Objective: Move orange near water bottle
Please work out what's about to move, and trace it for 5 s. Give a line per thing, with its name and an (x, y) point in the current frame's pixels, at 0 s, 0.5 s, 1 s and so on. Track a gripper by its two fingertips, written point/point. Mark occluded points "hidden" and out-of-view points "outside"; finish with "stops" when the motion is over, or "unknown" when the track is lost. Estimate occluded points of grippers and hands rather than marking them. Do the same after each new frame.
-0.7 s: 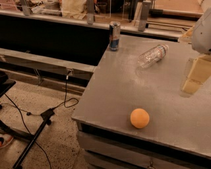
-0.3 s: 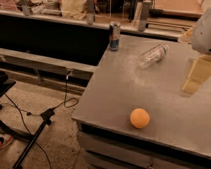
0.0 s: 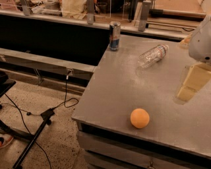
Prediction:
orange: (140, 118) (140, 118) (140, 118) (140, 118) (140, 118) (140, 117) (139, 115) (144, 108) (158, 85) (168, 65) (166, 63)
robot gripper with yellow fingers: (179, 102)/(178, 46) (163, 122)/(165, 63) (153, 132)/(156, 72) (145, 136)/(148, 80) (134, 143)/(136, 90) (132, 135)/(133, 97) (129, 123)/(130, 106) (133, 115)/(134, 100) (147, 90)/(149, 77) (157, 69)/(159, 58) (155, 67)/(158, 55)

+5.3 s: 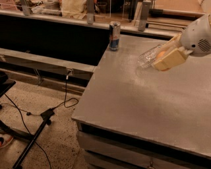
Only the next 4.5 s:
orange: (165, 61) (158, 56) (158, 52) (160, 53) (162, 55) (164, 56) (165, 58) (165, 61) (164, 64) (164, 64)
robot gripper with yellow fingers: (153, 65)/(157, 53) (149, 59)/(152, 49) (148, 54)/(153, 47) (151, 55)/(155, 47) (153, 56)/(157, 48) (155, 58)/(159, 49) (156, 60)/(160, 52) (156, 65)/(163, 53) (154, 72)/(167, 50) (161, 70)/(176, 43)

